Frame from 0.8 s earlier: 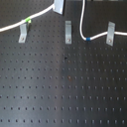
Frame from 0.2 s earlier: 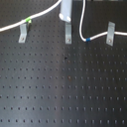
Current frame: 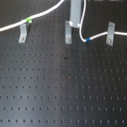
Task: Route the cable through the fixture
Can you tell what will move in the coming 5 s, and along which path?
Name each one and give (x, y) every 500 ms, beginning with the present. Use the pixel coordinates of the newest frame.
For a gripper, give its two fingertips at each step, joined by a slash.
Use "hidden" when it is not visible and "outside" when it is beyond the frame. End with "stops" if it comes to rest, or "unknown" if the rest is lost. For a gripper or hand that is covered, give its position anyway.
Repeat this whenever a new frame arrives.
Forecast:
white cable: (63, 21) (63, 21) (63, 23) (63, 25) (63, 27) (63, 33) (63, 32) (63, 32) (63, 34) (63, 35) (63, 35)
robot gripper: outside outside (74, 5)/(74, 2) (72, 9)/(72, 6) (74, 12)/(74, 9) (73, 20)/(73, 17) (68, 20)/(68, 17) (67, 21)/(67, 17) (62, 22)/(62, 19) (59, 24)/(59, 21) (60, 23)/(60, 20)

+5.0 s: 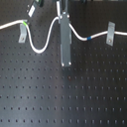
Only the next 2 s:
white cable: (63, 35) (63, 36) (63, 38) stops
robot gripper: (60, 23)/(60, 20) (61, 24)/(60, 21) (62, 29)/(61, 26) (63, 32)/(62, 29) (64, 33)/(62, 31)

